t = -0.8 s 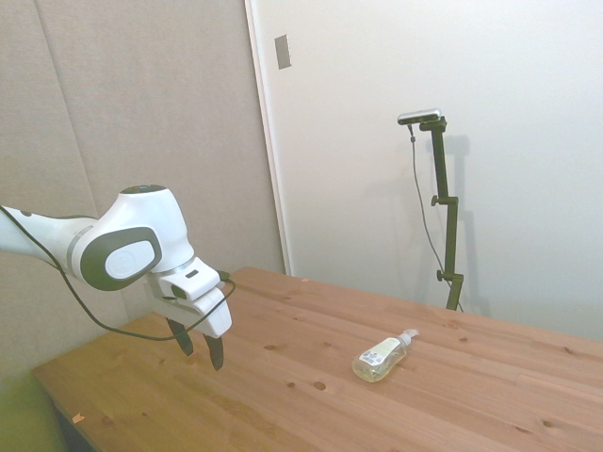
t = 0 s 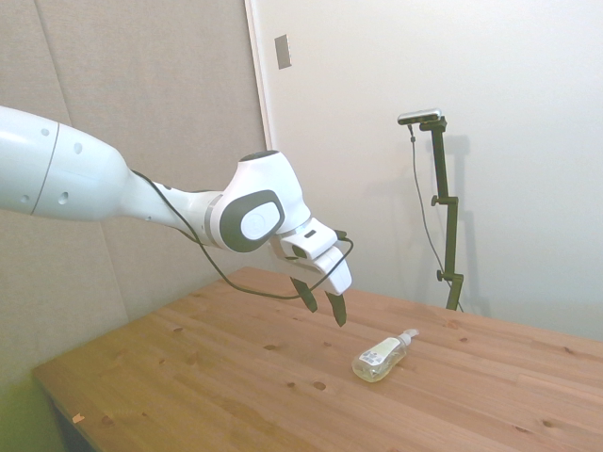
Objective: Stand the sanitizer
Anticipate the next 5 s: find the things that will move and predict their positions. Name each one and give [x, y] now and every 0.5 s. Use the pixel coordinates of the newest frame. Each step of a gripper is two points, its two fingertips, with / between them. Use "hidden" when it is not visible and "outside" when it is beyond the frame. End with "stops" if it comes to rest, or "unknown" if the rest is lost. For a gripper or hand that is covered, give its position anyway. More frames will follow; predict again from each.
clear sanitizer pump bottle: [383, 357] [383, 357] [383, 357] [383, 357] [383, 357] [381, 356] [379, 354] [378, 322] [372, 323] [366, 308] [365, 293]
gripper: [323, 333]/[297, 320] [394, 323]/[369, 310] [408, 332]/[384, 320] [414, 344]/[390, 331] [417, 350]/[393, 335] [414, 348]/[397, 338] [408, 344]/[402, 341] [407, 303]/[402, 301] [389, 295]/[385, 293] [372, 279]/[369, 276] [375, 264]/[372, 262]

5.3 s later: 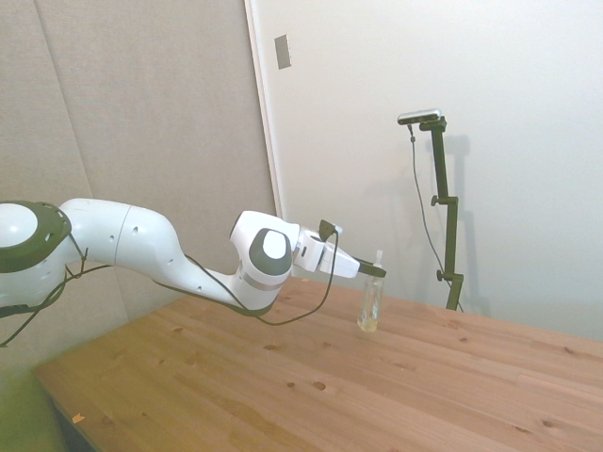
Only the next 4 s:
gripper: [381, 272]/[378, 270] [384, 274]/[381, 272] [383, 278]/[381, 276] [379, 280]/[377, 278] [378, 288]/[372, 283] [359, 291]/[346, 284] [333, 315]/[313, 310] [326, 321]/[303, 318] [337, 325]/[312, 320]

